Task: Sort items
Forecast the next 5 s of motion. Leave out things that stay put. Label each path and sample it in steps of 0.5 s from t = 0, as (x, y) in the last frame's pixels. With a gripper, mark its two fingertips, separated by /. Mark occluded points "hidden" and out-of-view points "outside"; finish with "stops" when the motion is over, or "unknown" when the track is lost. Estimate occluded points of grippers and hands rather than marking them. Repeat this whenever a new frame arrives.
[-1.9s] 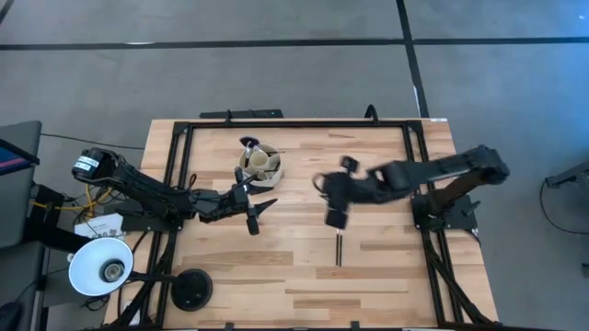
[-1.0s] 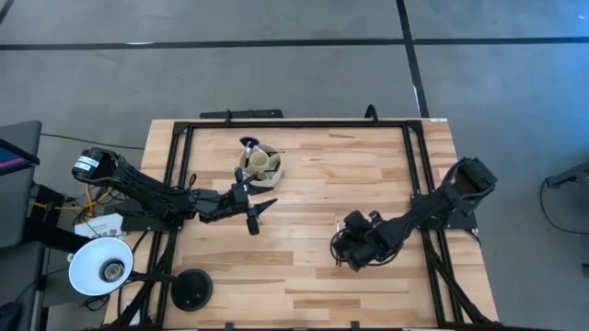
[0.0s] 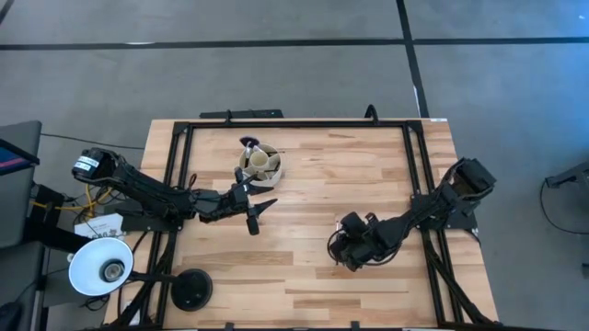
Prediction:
thin black makeup brush with silver ferrule: (337, 244) (329, 246) (322, 248) stops
thin black makeup brush: hidden hidden hidden (333, 224) (332, 224) (332, 225) (332, 225) (327, 224) (313, 222) (301, 222) (290, 220)
robot's left gripper: (274, 189)/(277, 199) (274, 189)/(277, 199) (274, 189)/(277, 199) (274, 190)/(277, 200) (274, 192)/(277, 202) (274, 191)/(277, 201) (274, 191)/(277, 201) (274, 191)/(277, 201) (284, 219)/(284, 226) (286, 215)/(287, 223) (283, 212)/(282, 223)
robot's right gripper: (339, 234)/(344, 230) (340, 233)/(344, 230) (338, 227)/(338, 227) (310, 196)/(310, 196) (322, 200)/(322, 200) (330, 225)/(331, 223) (328, 222)/(332, 218) (330, 219)/(331, 219) (311, 222)/(311, 222) (299, 219)/(299, 219) (288, 219)/(288, 219)

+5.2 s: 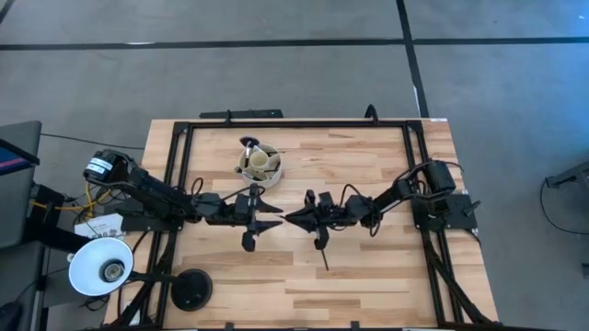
thin black makeup brush: (286, 218) (284, 215) (282, 211) (267, 177) (262, 161) (265, 158) (271, 155) stops
robot's left gripper: (283, 212)/(282, 222) (282, 216)/(282, 216) (283, 212)/(283, 213) (274, 173)/(275, 173) (266, 152)/(267, 152) (264, 146)/(266, 148) (269, 153)/(272, 156) (275, 176)/(277, 180) (276, 182)/(277, 187) (276, 185)/(277, 190) (277, 203)/(277, 208)
robot's right gripper: (286, 218)/(286, 217) (279, 216)/(279, 215) (284, 210)/(284, 205) (306, 210)/(306, 203) (306, 210)/(306, 203) (306, 210)/(306, 203) (307, 216)/(307, 209) (318, 234)/(322, 226) (311, 231)/(316, 225) (316, 226)/(316, 226) (297, 218)/(297, 217)

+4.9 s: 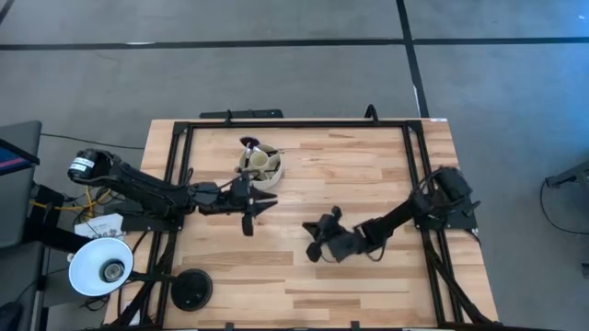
thin black makeup brush with silver ferrule: hidden hidden hidden hidden hidden hidden (266, 204) (264, 204) (263, 204) (272, 196) (282, 177)
robot's left gripper: (277, 196)/(277, 201) (276, 211)/(276, 216) (276, 206)/(275, 213) (276, 202)/(276, 214) (275, 205)/(275, 209) (275, 207)/(275, 208) (276, 208)/(276, 209) (276, 206)/(276, 207) (276, 206)/(276, 207) stops
robot's right gripper: (304, 223)/(304, 223) (293, 200)/(293, 200) (265, 195)/(265, 195) (250, 198)/(250, 198) (249, 200)/(249, 200) (249, 205)/(248, 197) (261, 204)/(262, 190) (254, 203)/(255, 192) (255, 199)/(255, 198) (263, 189)/(263, 188) (276, 173)/(276, 172)

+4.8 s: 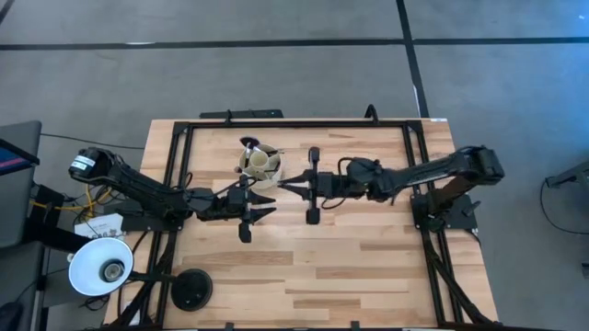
thin black makeup brush with silver ferrule: (286, 187) (275, 163) (269, 166) (267, 169) stops
robot's left gripper: (276, 201)/(276, 208) (276, 201)/(276, 208) (275, 202)/(276, 209) (275, 204)/(276, 211) (274, 205)/(275, 212) (255, 197)/(255, 198) (234, 184)/(234, 184) (228, 194)/(228, 194) (224, 184)/(224, 184) stops
robot's right gripper: (278, 182)/(278, 181) (269, 155)/(269, 154) (257, 155)/(257, 154) (256, 157)/(258, 154) (254, 165)/(256, 160) (286, 169)/(287, 167) (341, 183)/(341, 183) (367, 197)/(367, 197) (376, 201)/(376, 201) stops

